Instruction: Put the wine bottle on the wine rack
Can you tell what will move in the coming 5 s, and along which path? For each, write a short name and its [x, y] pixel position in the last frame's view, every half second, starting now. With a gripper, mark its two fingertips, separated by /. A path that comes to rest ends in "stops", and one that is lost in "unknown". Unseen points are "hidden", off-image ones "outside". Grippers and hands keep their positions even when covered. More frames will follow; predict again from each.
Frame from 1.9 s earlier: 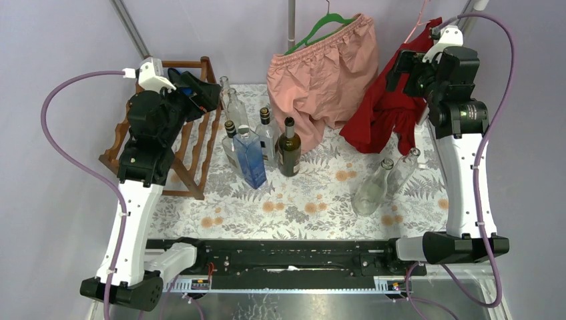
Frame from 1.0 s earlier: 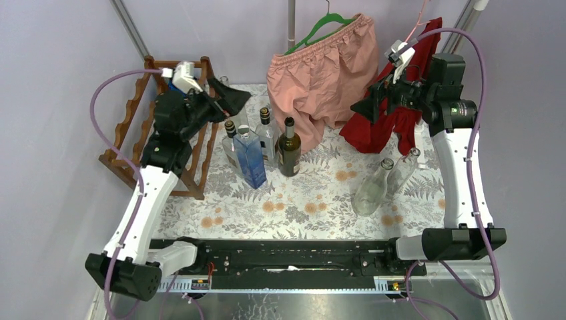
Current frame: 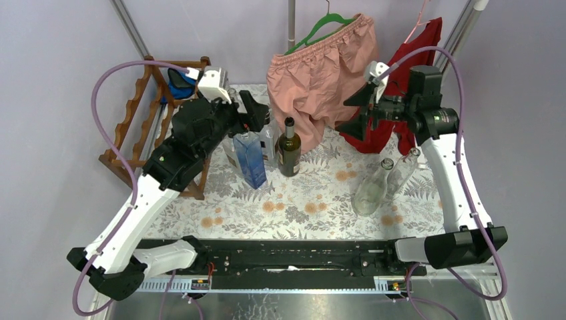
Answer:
dark green wine bottle: [288, 150] [288, 150] [288, 150] [288, 150] [296, 148] [317, 141] [337, 134] [347, 132] stops
robot's left gripper: [240, 104]/[268, 106] [227, 105]/[255, 102] [223, 112]/[251, 110] [223, 113]/[251, 112] [225, 111]/[252, 109] [235, 108]/[261, 107] [247, 106]/[272, 106] [251, 105]/[276, 106] [254, 105]/[279, 106] [266, 100]/[286, 101] [255, 110]/[272, 114]
robot's right gripper: [335, 127]/[343, 103] [310, 126]/[318, 104] [292, 134]/[303, 115] [282, 137]/[291, 121] [283, 132]/[286, 126] [304, 130]/[307, 124] [352, 107]/[358, 103] [348, 109]/[354, 105] [343, 111]/[353, 102] [342, 102]/[358, 85] [340, 106]/[356, 88]

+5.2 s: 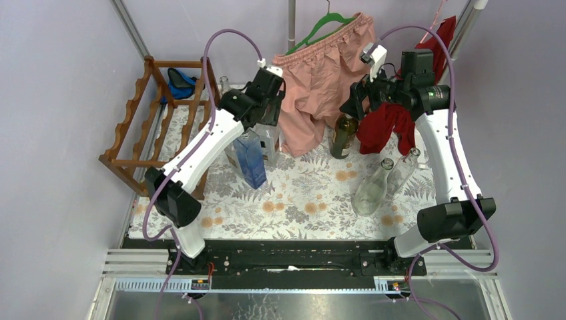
clear labelled bottle with dark cap: [267, 141] [271, 142] [303, 152] [333, 159] [349, 161] [359, 165] stops
robot's left gripper: [256, 115]/[271, 118] [266, 119]/[274, 121] [300, 137]/[307, 140] [329, 137]/[336, 141] [345, 139]/[351, 143] [356, 128]/[368, 136] [356, 127]/[366, 134] [309, 102]/[328, 113] [224, 90]/[249, 90] [199, 109]/[224, 105] [209, 117]/[231, 114]
robot's right gripper: [340, 108]/[355, 91] [339, 110]/[354, 93] [340, 108]/[355, 91] [358, 86]/[378, 76] [372, 76]/[395, 69] [374, 77]/[396, 71] [372, 80]/[394, 73] [364, 88]/[381, 75] [275, 148]/[278, 122] [245, 154]/[257, 133] [248, 152]/[260, 129]

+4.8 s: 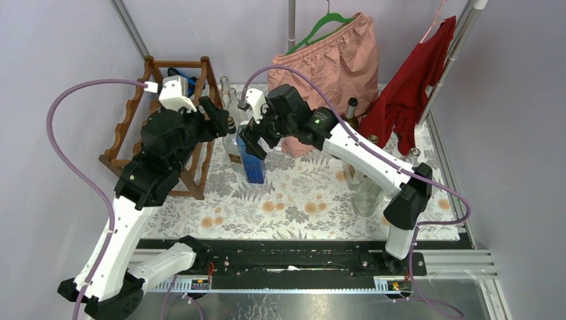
blue square bottle: [252, 156] [252, 156] [252, 156] [253, 155] [263, 153] [283, 150] [304, 144] [325, 139] stops
clear labelled bottle with dark cap: [235, 147] [235, 147] [235, 147] [235, 147] [236, 147] [237, 148] [237, 148] [237, 148] [237, 148] [237, 148] [250, 151]
robot's left gripper: [205, 114]/[228, 111] [204, 118]/[227, 114] [193, 122]/[216, 117] [197, 124]/[220, 119] [206, 125]/[227, 121] [212, 124]/[233, 121] [216, 125]/[237, 122] [220, 125]/[244, 121] [219, 119]/[244, 114] [225, 127]/[238, 126] [230, 124]/[240, 124]
robot's right gripper: [247, 151]/[260, 130] [245, 148]/[255, 125] [242, 148]/[247, 127] [245, 144]/[248, 130] [258, 139]/[262, 127] [281, 134]/[287, 122] [317, 127]/[325, 116] [318, 123]/[330, 107] [316, 102]/[331, 81] stops

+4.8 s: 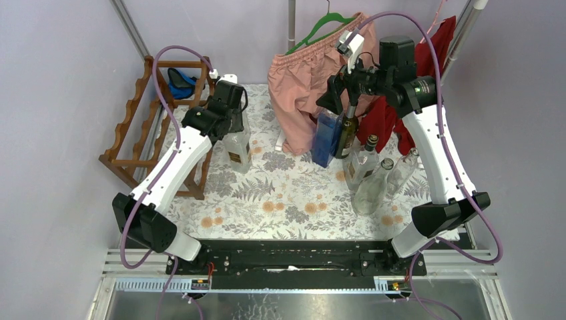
clear labelled bottle with dark cap: [237, 148] [276, 158] [300, 160] [323, 162] [330, 165] stops
robot's left gripper: [226, 124]/[236, 123] [268, 134]/[277, 136] [307, 137]/[314, 141] [319, 137]/[327, 141] [322, 126]/[336, 133] [279, 100]/[298, 106] [220, 75]/[241, 72] [210, 76]/[226, 72] [214, 81]/[226, 79] stops
robot's right gripper: [317, 102]/[332, 81] [320, 100]/[335, 80] [329, 94]/[345, 77] [343, 81]/[362, 67] [344, 80]/[362, 66] [342, 83]/[357, 67] [319, 97]/[330, 76] [314, 100]/[324, 80] stops

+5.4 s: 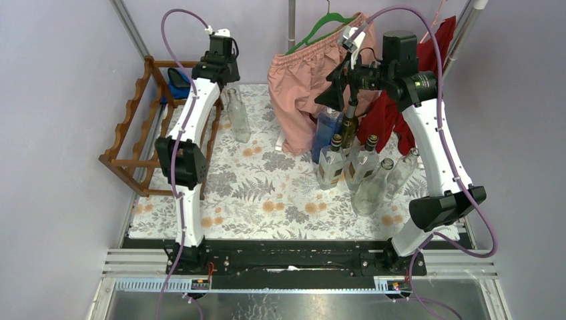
clear empty wine bottle: [233, 98] [257, 96] [259, 103] [257, 141] [259, 168] [258, 174] stops
robot's left gripper: [222, 75]/[230, 74] [246, 66]/[254, 66] [251, 68]/[260, 69] [251, 110]/[260, 112] [258, 144]/[266, 147] [254, 148]/[265, 152] [246, 142]/[267, 147] [241, 152]/[263, 157] [246, 152]/[264, 157] [246, 157]/[262, 161] [248, 153]/[264, 157]
robot's right gripper: [315, 100]/[325, 79] [315, 101]/[326, 80] [315, 101]/[326, 81] [315, 104]/[325, 83] [312, 112]/[320, 93] stops

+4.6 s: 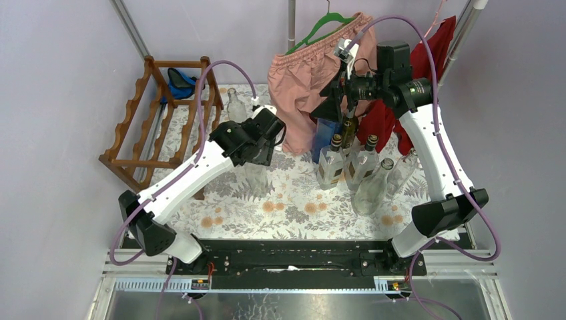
clear empty wine bottle: [258, 174] [258, 174] [257, 174] [256, 174] [258, 173] [259, 170] [254, 168] [246, 170] [235, 167] [224, 165] [220, 167]
robot's left gripper: [248, 154]/[264, 158] [247, 156]/[262, 159] [247, 155]/[261, 158] [248, 154]/[262, 157] [253, 153]/[263, 156] [256, 152]/[265, 156] [242, 158]/[251, 162] [243, 156]/[250, 160] [241, 158]/[248, 163] [239, 156]/[245, 160] [232, 162]/[238, 167]
robot's right gripper: [311, 114]/[319, 94] [311, 113]/[319, 94] [312, 113]/[320, 94] [312, 113]/[320, 94] [313, 115]/[320, 95] [316, 111]/[326, 89] [317, 103]/[328, 81] stops

